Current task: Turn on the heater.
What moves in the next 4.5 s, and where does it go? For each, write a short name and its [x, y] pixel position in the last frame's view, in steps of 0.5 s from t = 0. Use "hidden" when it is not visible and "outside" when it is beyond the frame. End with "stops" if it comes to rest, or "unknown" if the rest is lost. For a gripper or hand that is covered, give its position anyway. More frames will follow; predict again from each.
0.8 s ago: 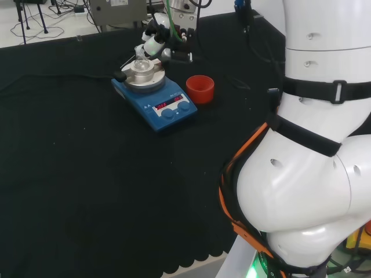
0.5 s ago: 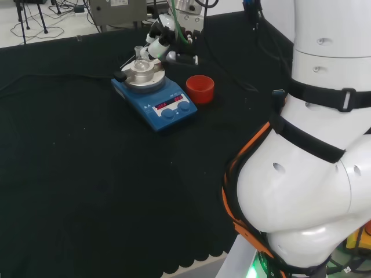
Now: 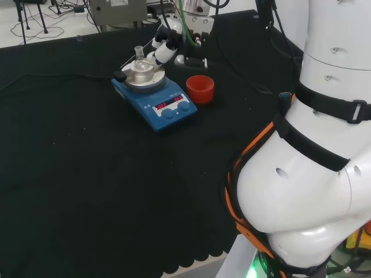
robot's hand: [151, 55] [163, 74] [173, 93] [183, 101] [187, 100] [186, 103] [184, 105] [183, 107] stops

